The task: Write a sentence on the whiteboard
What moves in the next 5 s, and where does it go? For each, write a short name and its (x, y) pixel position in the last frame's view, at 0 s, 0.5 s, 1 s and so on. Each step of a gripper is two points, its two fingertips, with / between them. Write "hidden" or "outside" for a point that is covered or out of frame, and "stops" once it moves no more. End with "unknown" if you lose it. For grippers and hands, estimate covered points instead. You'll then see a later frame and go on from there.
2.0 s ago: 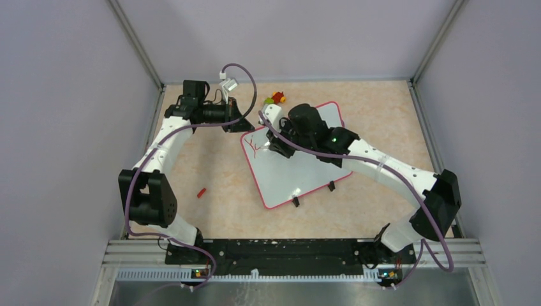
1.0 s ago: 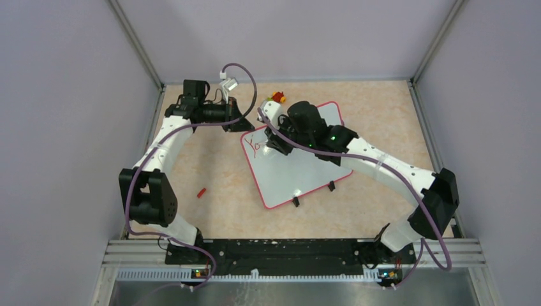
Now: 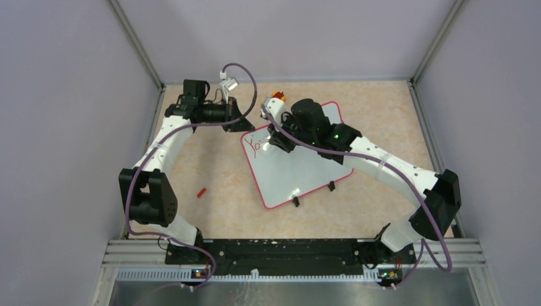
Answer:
white marker with red tip: (274, 142) (275, 146) (276, 147) (278, 143) (279, 140) (281, 143) (282, 145) (283, 143) (283, 136) stops
robot's right gripper: (271, 140)/(271, 139) (273, 144)/(274, 144) (275, 145)/(275, 144) (277, 139)/(278, 138) (278, 137)/(278, 136) (277, 140)/(278, 140) (279, 146)/(280, 145) (280, 139)/(281, 139) (283, 134)/(283, 133) (279, 131)/(280, 130) (278, 132)/(279, 132)

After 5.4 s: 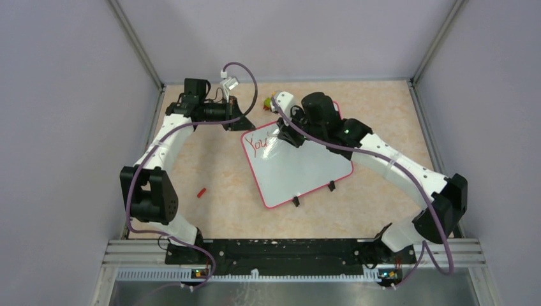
robot's right gripper: (279, 135)/(279, 134) (281, 135)/(281, 135) (281, 136)/(282, 135) (283, 142)/(283, 141) (283, 143)/(283, 142) (283, 139)/(284, 139) (286, 134)/(286, 134) (286, 136)/(287, 136) (287, 137)/(288, 136) (290, 134)/(291, 134) (290, 133)/(291, 133)

